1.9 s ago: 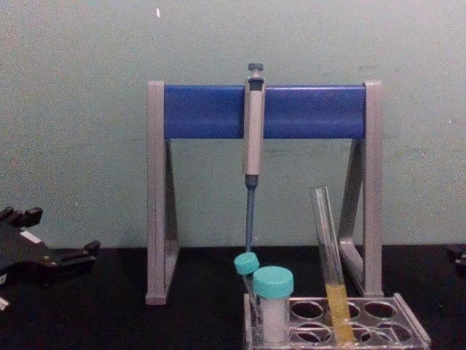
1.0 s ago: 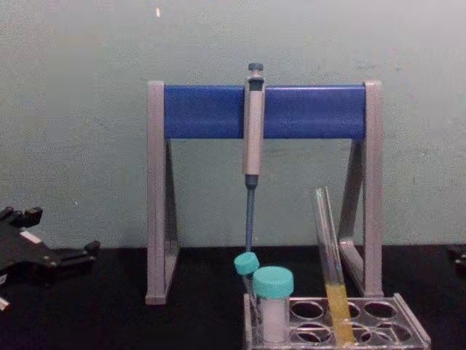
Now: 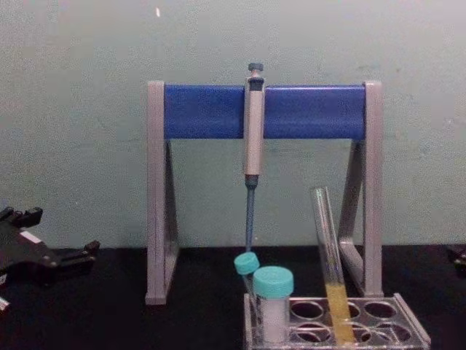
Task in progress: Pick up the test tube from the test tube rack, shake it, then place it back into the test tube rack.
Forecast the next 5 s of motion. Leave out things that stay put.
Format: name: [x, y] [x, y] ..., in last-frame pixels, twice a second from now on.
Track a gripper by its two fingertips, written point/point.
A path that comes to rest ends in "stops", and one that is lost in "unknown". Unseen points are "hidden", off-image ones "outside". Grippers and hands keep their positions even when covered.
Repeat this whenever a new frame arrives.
robot's right gripper: [452, 250]/outside [457, 229]/outside [426, 206]/outside [354, 229]/[400, 193] [317, 230]/[361, 203] [302, 229]/[346, 206] [293, 236]/[337, 213] [293, 238]/[336, 216] [296, 235]/[332, 217] [308, 229]/[323, 222] [311, 228]/[322, 223]

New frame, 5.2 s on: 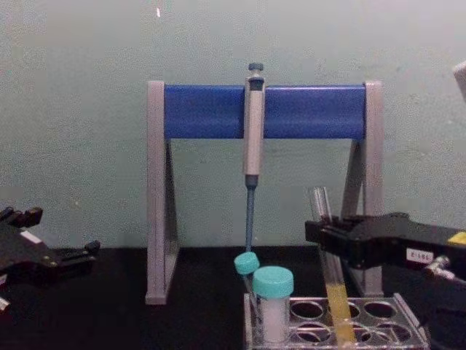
glass test tube with yellow liquid: [333, 273] [336, 262] [349, 201] [355, 162] [353, 166] [352, 190] [403, 192] [352, 165] [343, 175] [387, 186] [364, 154]
robot's right gripper: [311, 228]/[322, 223] [315, 215]/[325, 210] [331, 154]/[341, 150] [351, 108]/[363, 105] [317, 102]/[328, 99] [342, 130]/[351, 128] [382, 141]/[393, 136] [339, 116]/[349, 112] [324, 117]/[333, 116] [374, 138]/[384, 132] [350, 100]/[361, 96]

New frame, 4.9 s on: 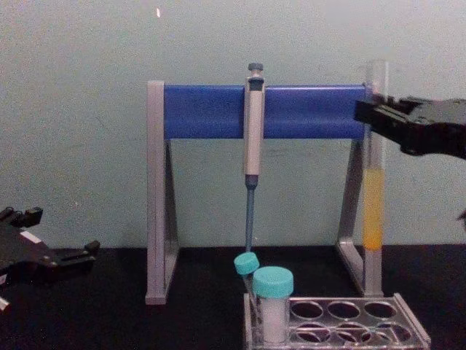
glass test tube with yellow liquid: [375, 155] [348, 162] [356, 180] [359, 179] [355, 194] [349, 213] [347, 218] [345, 228] [342, 238] [339, 249] [339, 255]
robot's right gripper: [360, 105]/[371, 101] [324, 100]/[333, 98] [361, 120]/[370, 116] [351, 122]/[360, 119] [342, 140]/[351, 136] [338, 160]/[347, 156] [336, 165]/[345, 161] [334, 170]/[342, 165] [328, 184]/[337, 179] [325, 199]/[333, 194] [324, 206]/[332, 200]

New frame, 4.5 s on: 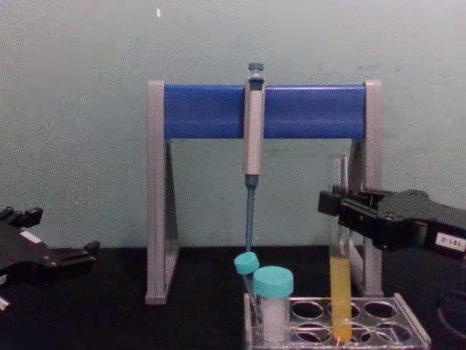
glass test tube with yellow liquid: [339, 249] [339, 255] [339, 261] [338, 267] [338, 271] [339, 274] [339, 274] [338, 274] [334, 274] stops
robot's right gripper: [325, 199]/[333, 194] [324, 206]/[332, 200] [323, 213]/[332, 208] [322, 220]/[331, 214] [322, 225]/[330, 219] [321, 229]/[330, 223] [321, 230]/[330, 224] [321, 230]/[330, 224] [320, 231]/[330, 224] [309, 237]/[336, 218] [306, 241]/[342, 216]

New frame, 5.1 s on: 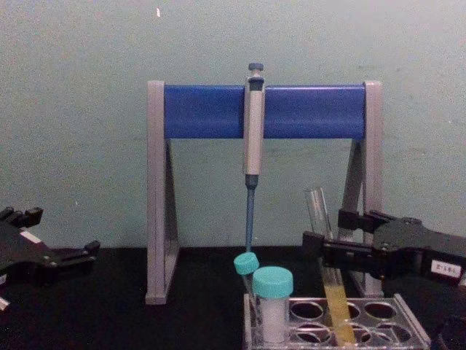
robot's right gripper: [306, 241]/[342, 216] [306, 240]/[342, 215] [321, 191]/[363, 167] [384, 174]/[440, 156] [400, 239]/[458, 223] stops

